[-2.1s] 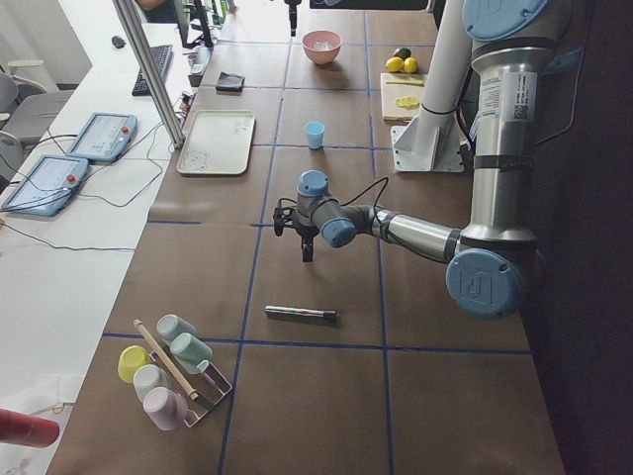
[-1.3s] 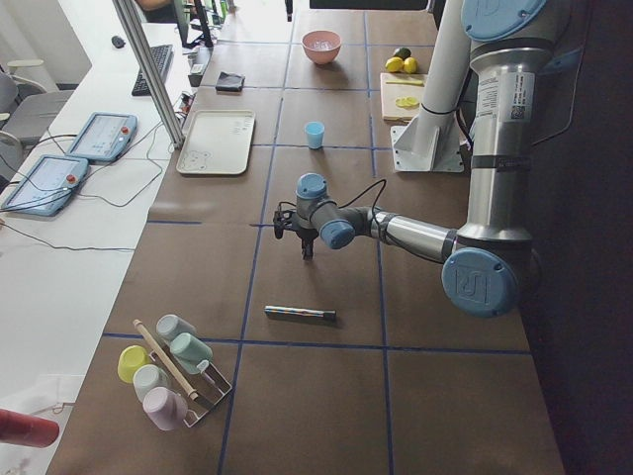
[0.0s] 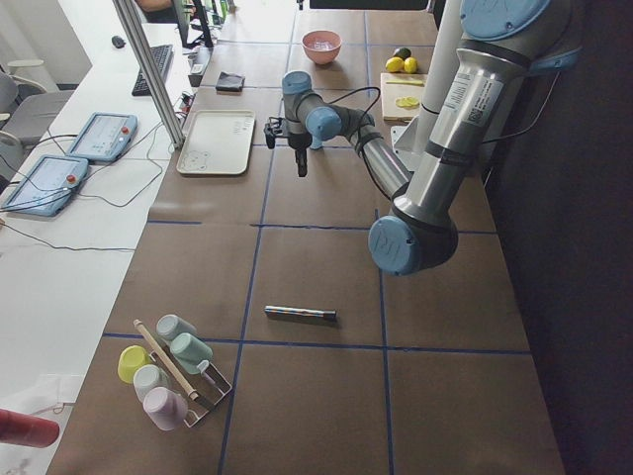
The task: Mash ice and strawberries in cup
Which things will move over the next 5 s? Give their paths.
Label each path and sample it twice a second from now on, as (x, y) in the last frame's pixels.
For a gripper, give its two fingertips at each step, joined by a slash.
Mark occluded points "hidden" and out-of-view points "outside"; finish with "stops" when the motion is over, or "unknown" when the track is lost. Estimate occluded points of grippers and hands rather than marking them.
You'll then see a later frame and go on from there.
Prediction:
robot's left gripper: (302, 178)/(301, 171) (305, 137)/(303, 131) (303, 127)/(301, 121) (308, 125)/(306, 119) (313, 126)/(311, 120) (313, 126)/(311, 112) (312, 127)/(308, 109) (301, 147)/(299, 128) (279, 180)/(282, 158) (270, 239)/(277, 215) (279, 286)/(285, 259)
robot's right gripper: (300, 11)/(298, 5) (305, 7)/outside (310, 6)/outside stops

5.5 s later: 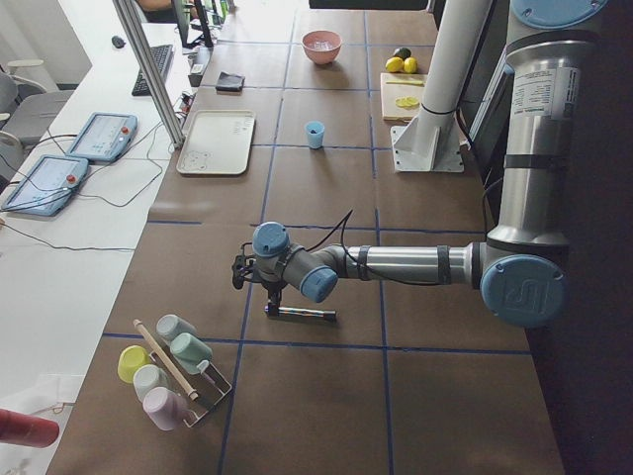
steel muddler with black tip: (301, 313) (301, 313) (301, 313) (301, 313) (300, 310) (295, 280) (288, 225) (280, 169) (281, 138) (286, 119) (291, 103)
robot's left gripper: (277, 311)/(279, 282) (273, 321)/(275, 293) (275, 323)/(277, 296) (278, 324)/(280, 298) (279, 317)/(280, 305) (273, 285)/(274, 277) (253, 220)/(255, 212) (257, 156)/(261, 150) (260, 119)/(264, 113) (270, 95)/(276, 89) (284, 86)/(289, 81)

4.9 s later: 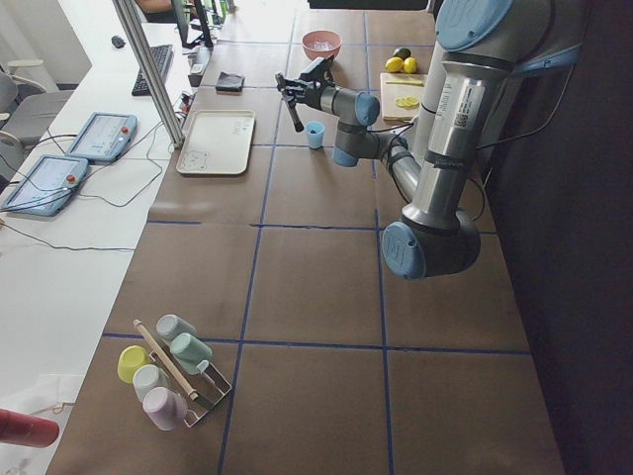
steel muddler with black tip: (290, 103) (298, 101) (305, 100) (309, 101) (309, 107) (308, 111) (308, 115) (308, 115) (306, 110) (303, 96) (289, 94)
robot's left gripper: (278, 87)/(284, 82) (300, 79)/(305, 75) (301, 77)/(306, 72) (300, 88)/(305, 83) (299, 92)/(304, 87) (298, 97)/(303, 92) (298, 101)/(303, 96) (298, 103)/(302, 98) (298, 99)/(302, 94) (294, 83)/(299, 79) (277, 76)/(283, 71)

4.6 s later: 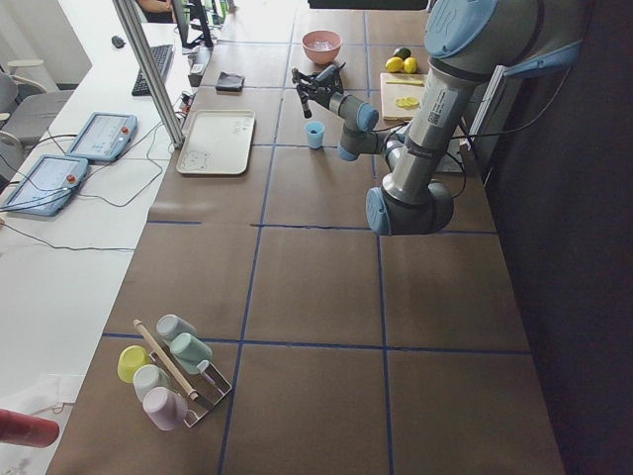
steel muddler with black tip: (302, 93) (285, 95) (272, 109) (270, 149) (268, 189) (276, 232) (290, 270) (299, 296) (306, 317) stops
robot's left gripper: (292, 80)/(297, 75) (271, 77)/(276, 72) (251, 93)/(255, 87) (234, 135)/(236, 127) (238, 190)/(238, 181) (253, 238)/(253, 230) (275, 282)/(276, 274) (282, 310)/(284, 302) (282, 321)/(284, 312) stops

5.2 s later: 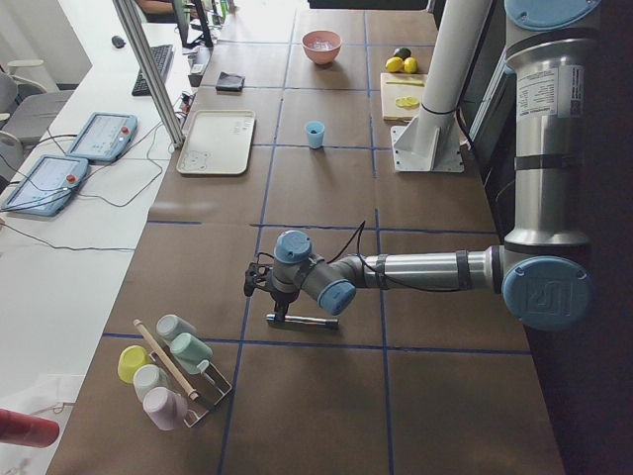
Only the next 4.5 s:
robot's left gripper: (279, 323)/(283, 305) (282, 323)/(288, 295) (279, 325)/(289, 296) (269, 330)/(279, 297) (272, 339)/(277, 303) (274, 343)/(278, 306) stops

